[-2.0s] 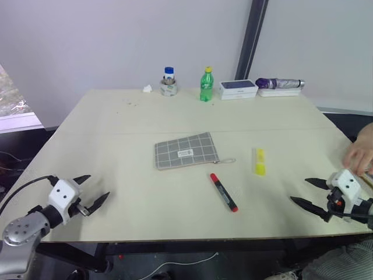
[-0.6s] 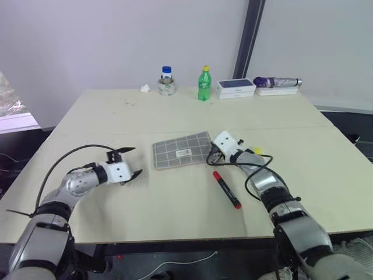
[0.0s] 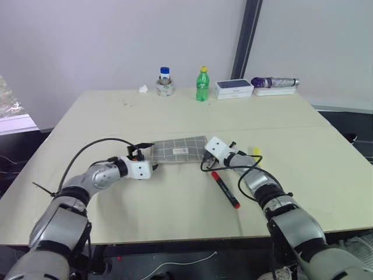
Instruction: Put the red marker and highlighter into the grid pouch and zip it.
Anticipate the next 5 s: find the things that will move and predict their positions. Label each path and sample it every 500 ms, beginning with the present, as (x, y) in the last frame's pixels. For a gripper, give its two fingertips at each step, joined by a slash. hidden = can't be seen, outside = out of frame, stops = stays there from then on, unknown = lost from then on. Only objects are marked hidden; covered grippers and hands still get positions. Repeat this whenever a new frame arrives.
gray grid pouch: (181, 150) (179, 150) (171, 148) (170, 142) (173, 139) (179, 142) (182, 150) (178, 144) (174, 146) (176, 143) (176, 143)
yellow highlighter: (256, 160) (255, 160) (252, 159) (251, 159) (251, 159) (251, 159) (252, 159) (256, 160) (256, 160) (253, 158) (214, 157)
left gripper: (155, 143)/(159, 164) (163, 156)/(161, 160) (154, 156)/(153, 160) (151, 148)/(152, 152) (155, 148)/(156, 152) (163, 153)/(164, 157) (163, 151)/(164, 154) (159, 150)/(161, 154) (155, 151)/(157, 156) (157, 149)/(159, 153) (157, 148)/(159, 152)
right gripper: (204, 155)/(206, 150) (203, 155)/(206, 150) (206, 157)/(219, 144) (199, 158)/(211, 147) (189, 148)/(196, 145) (177, 152)/(180, 149) (163, 164)/(167, 159) (179, 171)/(193, 159) (237, 157)/(255, 149) (248, 161)/(257, 158) (215, 165)/(221, 159)

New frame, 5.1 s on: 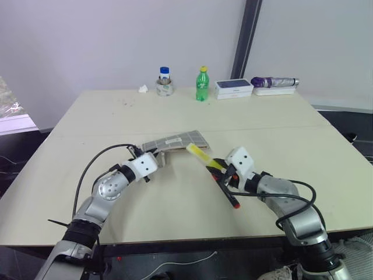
gray grid pouch: (177, 143) (179, 141) (185, 145) (189, 151) (188, 149) (179, 152) (175, 152) (179, 153) (190, 160) (196, 164) (198, 164)
yellow highlighter: (204, 157) (208, 157) (204, 154) (194, 156) (191, 148) hidden hidden hidden hidden hidden hidden
red and black marker: (224, 190) (224, 190) (224, 190) (224, 190) (224, 190) (222, 187) (220, 182) (207, 171) (197, 169) hidden hidden
left gripper: (157, 148)/(159, 152) (160, 147)/(161, 152) (167, 153)/(166, 158) (173, 159)/(172, 164) (170, 155)/(170, 159) (162, 153)/(162, 157) (157, 152)/(157, 157) (161, 153)/(161, 158) (172, 161)/(171, 166) (178, 165)/(176, 170) (180, 166)/(179, 171)
right gripper: (206, 166)/(212, 159) (208, 165)/(215, 157) (205, 160)/(211, 151) (193, 164)/(200, 150) (194, 166)/(203, 141) (208, 178)/(216, 160) (221, 189)/(227, 182) (212, 180)/(217, 175) (197, 173)/(200, 169) (195, 176)/(202, 163) (198, 199)/(209, 174)

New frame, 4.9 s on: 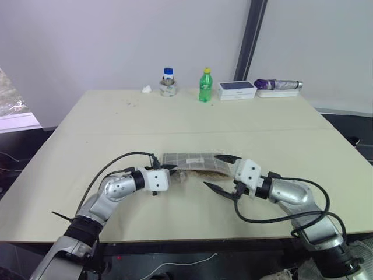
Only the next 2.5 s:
gray grid pouch: (196, 164) (202, 163) (205, 162) (189, 153) (191, 158) (191, 159)
left gripper: (178, 166)/(177, 170) (184, 163)/(183, 168) (187, 159)/(186, 164) (169, 159)/(168, 163) (139, 162)/(145, 175) (108, 170)/(122, 185)
right gripper: (203, 182)/(214, 156) (191, 203)/(199, 186) (186, 182)/(191, 175) (222, 164)/(226, 162) (239, 170)/(249, 159) (246, 170)/(261, 153)

